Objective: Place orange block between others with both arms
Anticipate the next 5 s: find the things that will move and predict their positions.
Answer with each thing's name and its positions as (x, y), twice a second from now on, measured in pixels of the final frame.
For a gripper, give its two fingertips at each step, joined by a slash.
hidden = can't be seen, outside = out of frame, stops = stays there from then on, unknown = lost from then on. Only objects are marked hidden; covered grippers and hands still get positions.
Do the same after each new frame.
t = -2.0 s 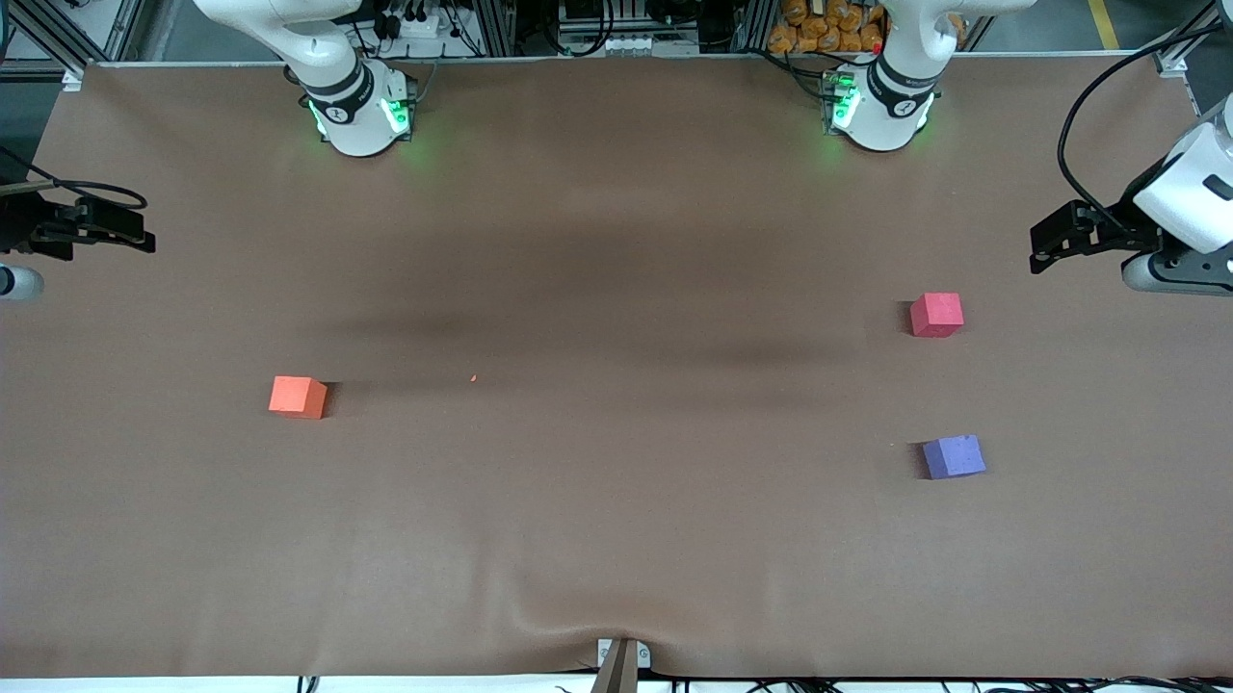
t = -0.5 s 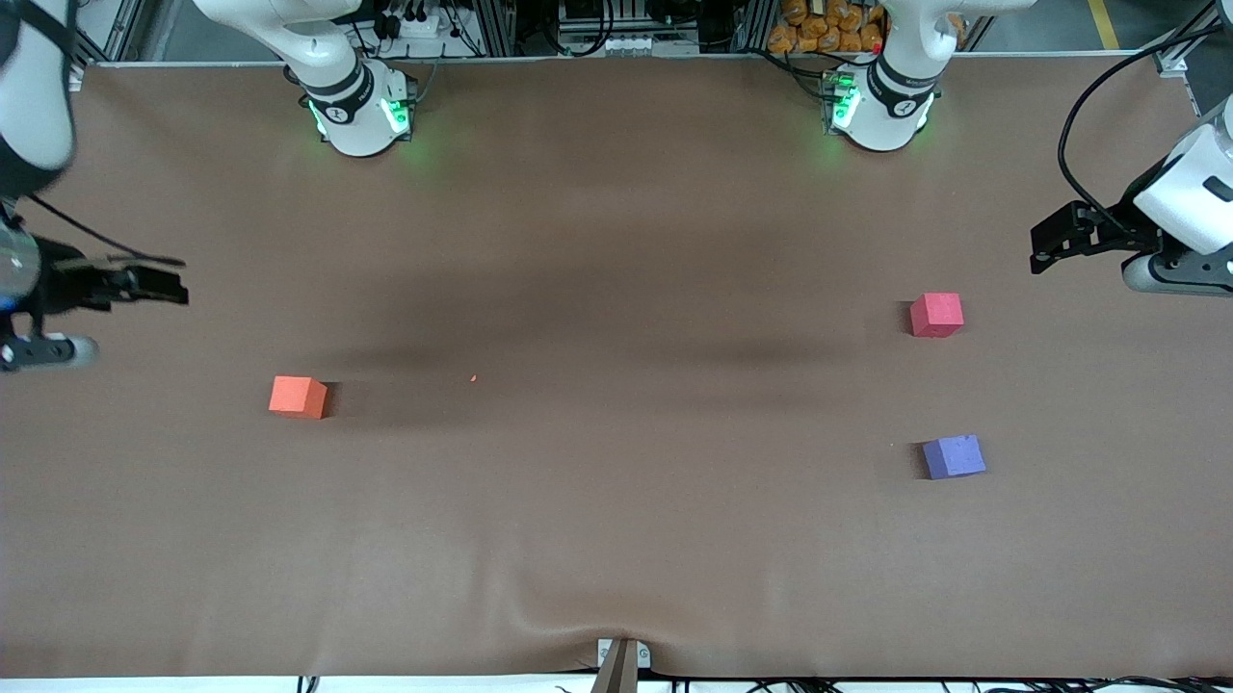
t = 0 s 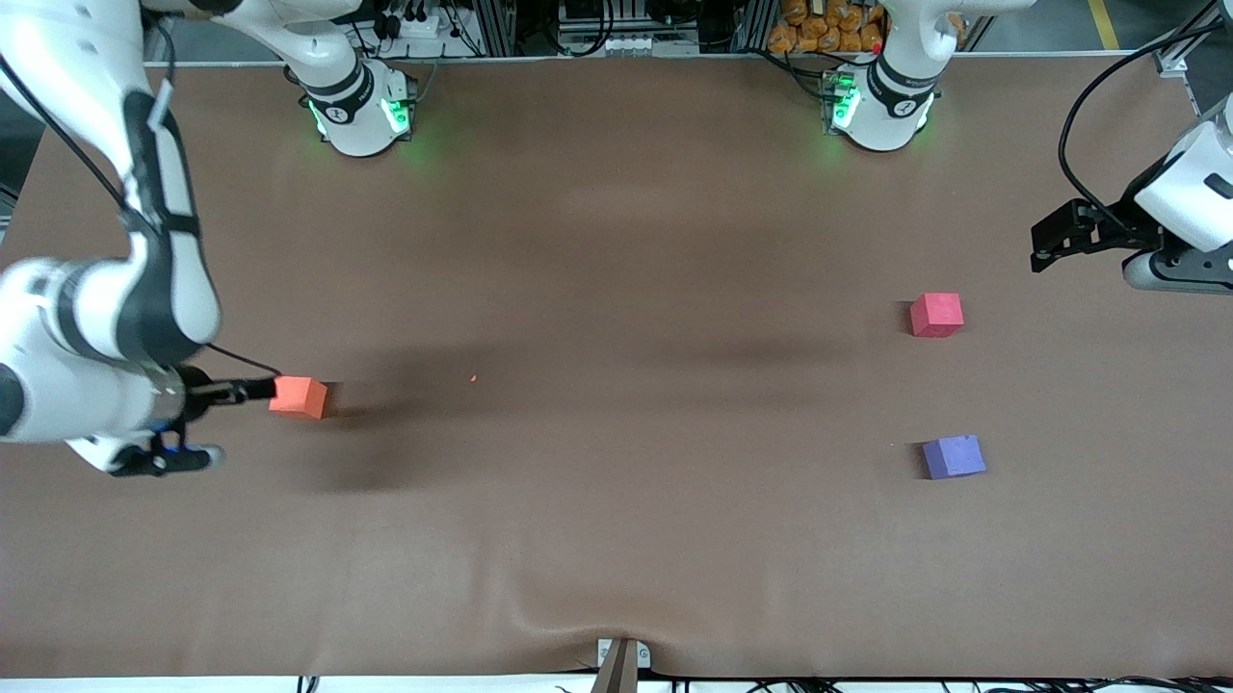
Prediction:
orange block: (297, 397) (297, 397) (297, 397) (297, 397) (299, 399) (330, 423) (451, 410) (520, 391) (569, 369) (600, 357) (599, 363)
robot's left gripper: (1037, 266)/(1120, 272) (1038, 267)/(1122, 272) (1038, 267)/(1121, 272) (1038, 267)/(1122, 272) (1039, 267)/(1122, 272) (1039, 267)/(1123, 272) (1039, 267)/(1123, 272) (1040, 267)/(1123, 272) (1039, 269)/(1121, 268) (1021, 286)/(1098, 287) (989, 305)/(1057, 299)
robot's right gripper: (211, 394)/(270, 389) (240, 412)/(292, 409) (265, 406)/(315, 404) (269, 404)/(317, 401) (284, 398)/(314, 395) (317, 426)/(346, 420) (443, 414)/(472, 410) (524, 390)/(553, 385) (572, 368)/(601, 365) (585, 356)/(619, 351) (561, 376)/(609, 372)

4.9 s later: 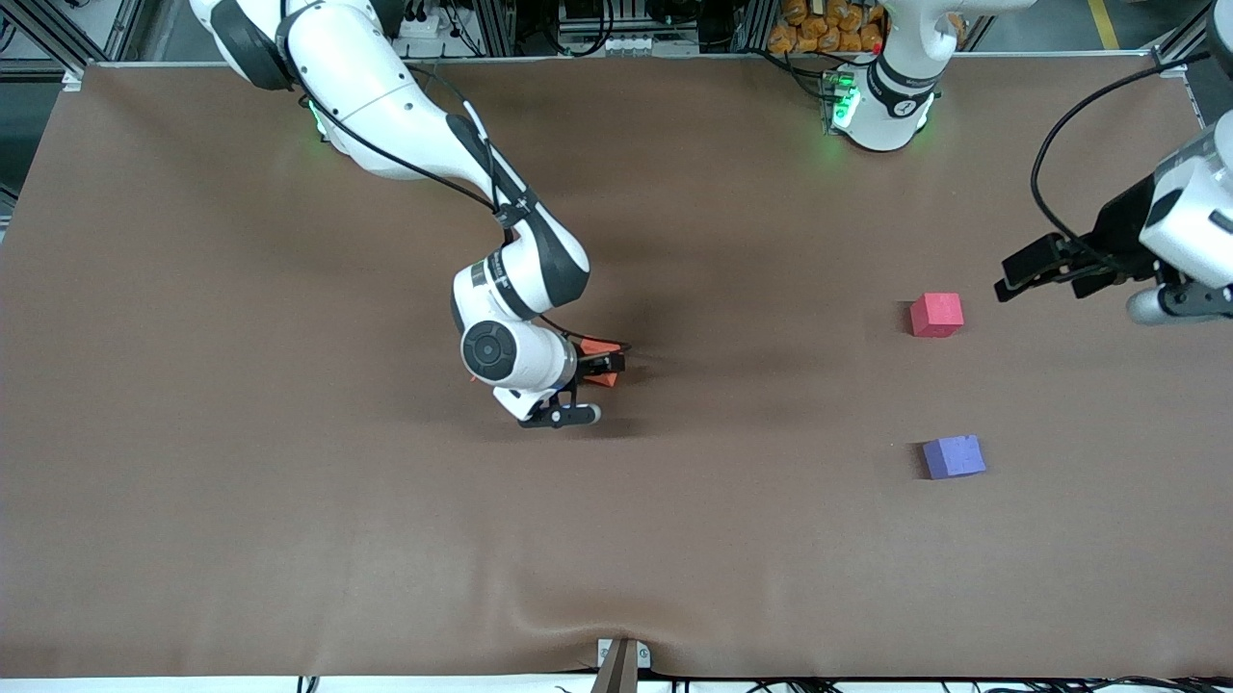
orange block: (599, 362) (599, 365) (599, 366) (599, 366) (599, 366) (599, 366) (598, 364) (668, 396) (819, 422) (917, 402) (935, 380)
robot's left gripper: (1001, 296)/(1071, 291) (947, 340)/(1008, 333) (803, 341)/(862, 341) (632, 322)/(688, 322) (579, 353)/(631, 358) (568, 359)/(617, 369) (571, 358)/(613, 365) (615, 398)/(648, 395) (816, 445)/(849, 432) (900, 402)/(933, 392) (916, 379)/(948, 370)
robot's right gripper: (567, 371)/(615, 366) (520, 378)/(571, 375) (363, 348)/(424, 346) (222, 301)/(291, 303) (112, 277)/(183, 275) (52, 274)/(132, 271) (94, 266)/(168, 261) (63, 255)/(137, 254) (39, 251)/(116, 253) (28, 249)/(106, 252) (20, 248)/(98, 251)

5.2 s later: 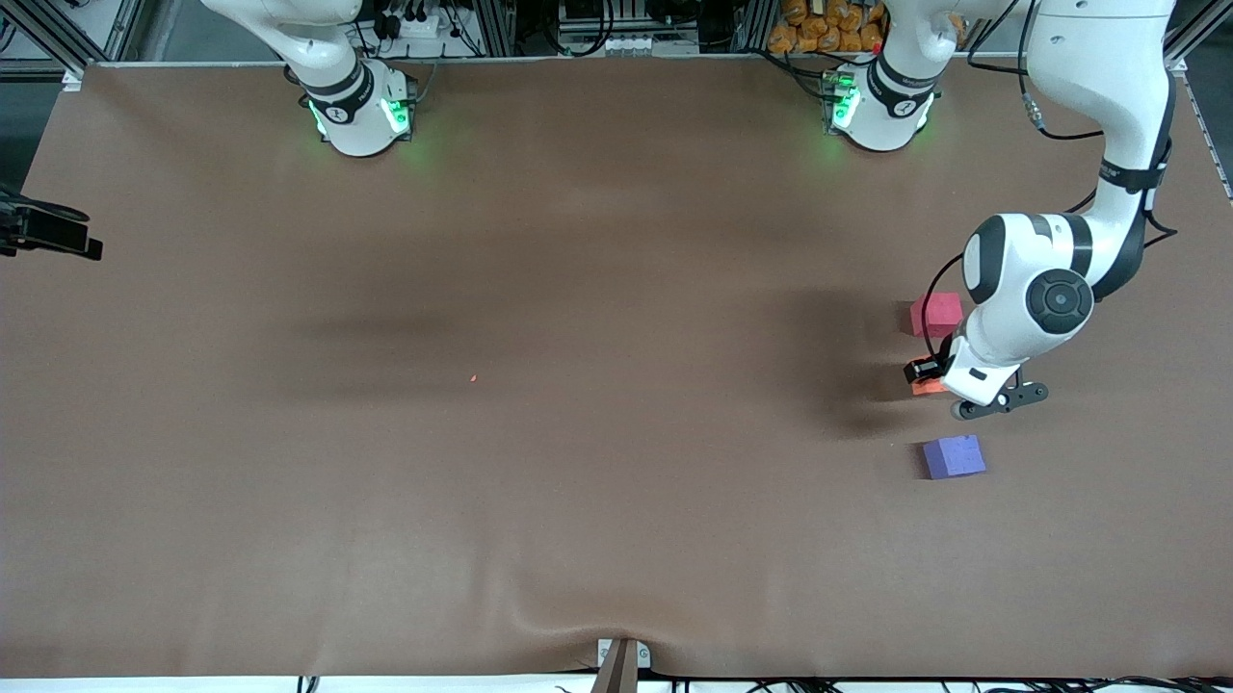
robot's left gripper: (917, 378)/(948, 369) (938, 381)/(968, 373) (930, 393)/(959, 386) (923, 397)/(960, 389) (928, 397)/(979, 387) (975, 344)/(1039, 339) (1050, 294)/(1125, 285) (1051, 261)/(1131, 258) (1043, 250)/(1125, 250) stops

